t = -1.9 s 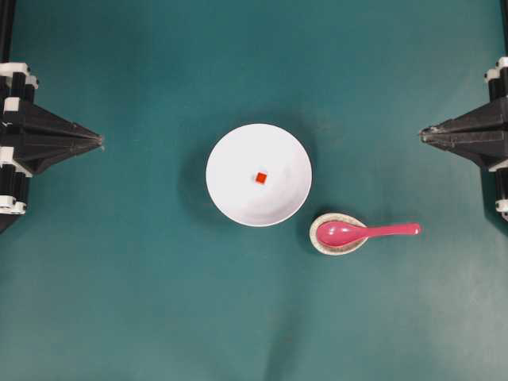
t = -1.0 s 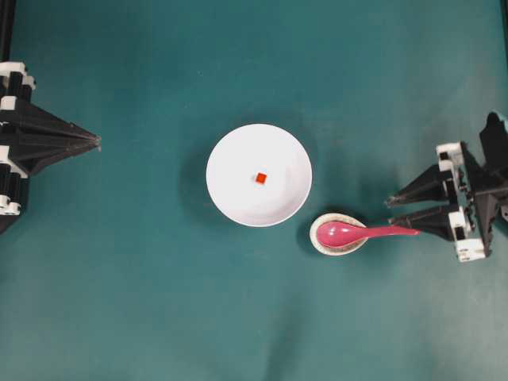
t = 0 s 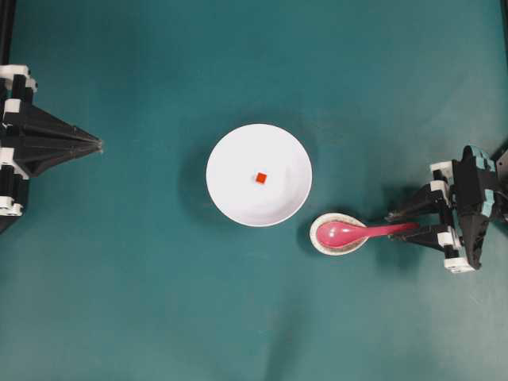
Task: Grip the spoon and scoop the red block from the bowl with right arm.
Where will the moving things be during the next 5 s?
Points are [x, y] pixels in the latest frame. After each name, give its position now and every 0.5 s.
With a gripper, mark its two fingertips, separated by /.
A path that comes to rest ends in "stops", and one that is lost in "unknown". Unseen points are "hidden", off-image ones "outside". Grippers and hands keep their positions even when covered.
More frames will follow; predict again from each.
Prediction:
pink spoon: [361, 233] [345, 233] [329, 233] [317, 194] [305, 181] [293, 179] [291, 171] [292, 165] [350, 211] [353, 217] [356, 224]
right gripper: [387, 217]/[389, 237] [375, 220]/[376, 238] [363, 224]/[363, 239] [358, 186]/[356, 202] [339, 171]/[337, 184] [322, 170]/[318, 182] [319, 165]/[315, 177] [324, 161]/[320, 172] [391, 209]/[387, 221] [399, 210]/[395, 222] [408, 211]/[403, 224]

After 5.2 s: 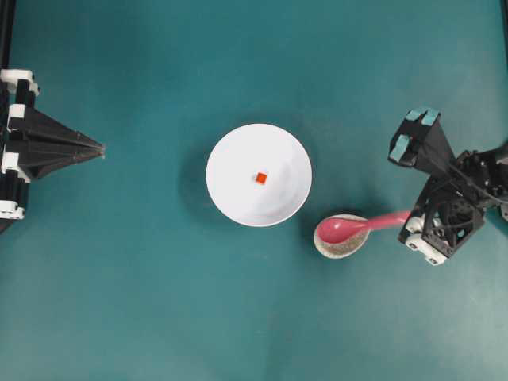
pink spoon: [357, 227] [358, 227] [362, 226] [362, 226] [362, 226] [362, 226] [362, 226] [349, 211] [325, 149] [302, 145] [300, 172]
right gripper: [411, 212]/[406, 225] [406, 201]/[403, 231] [390, 196]/[395, 228] [392, 193]/[399, 224] [393, 201]/[401, 226] [387, 200]/[394, 224] [387, 205]/[393, 221] [380, 194]/[382, 210] [363, 143]/[363, 159] [341, 142]/[338, 157] [335, 169]/[331, 182]

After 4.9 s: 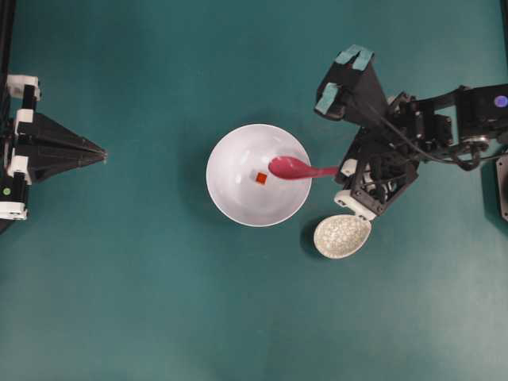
pink spoon: [302, 169] [293, 185] [289, 184] [285, 190] [272, 181] [261, 168] [257, 163] [254, 158] [252, 160] [253, 166] [262, 175]
small red block: [261, 178] [261, 178] [261, 178] [254, 177] [251, 168] [241, 154] [236, 149] [232, 144] [228, 146] [233, 151] [248, 167]
right gripper: [339, 166]/[335, 179] [320, 181]/[315, 192] [312, 180]/[307, 191] [308, 185]/[303, 196] [294, 177]/[289, 188] [284, 163]/[280, 174] [282, 158]/[277, 169] [280, 154]/[275, 165] [279, 155]/[274, 166] [282, 161]/[277, 172] [291, 170]/[286, 182]

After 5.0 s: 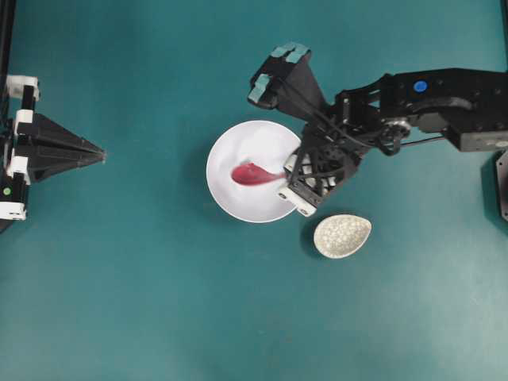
pink spoon: [262, 175] [282, 191] [276, 183] [269, 169] [263, 161] [260, 151] [261, 143] [259, 146] [261, 136] [286, 128] [286, 128]
small red block: [248, 167] [252, 170] [251, 166] [248, 156] [245, 146] [242, 136] [237, 138] [232, 142] [236, 131] [260, 121] [260, 121]
right gripper: [291, 171]/[287, 182] [307, 186]/[302, 197] [300, 179]/[295, 190] [294, 165]/[290, 176] [290, 157]/[286, 168] [290, 147]/[285, 158] [291, 140]/[286, 151] [292, 141]/[288, 155] [307, 130]/[303, 147] [334, 122]/[329, 141] [334, 122]/[330, 141]

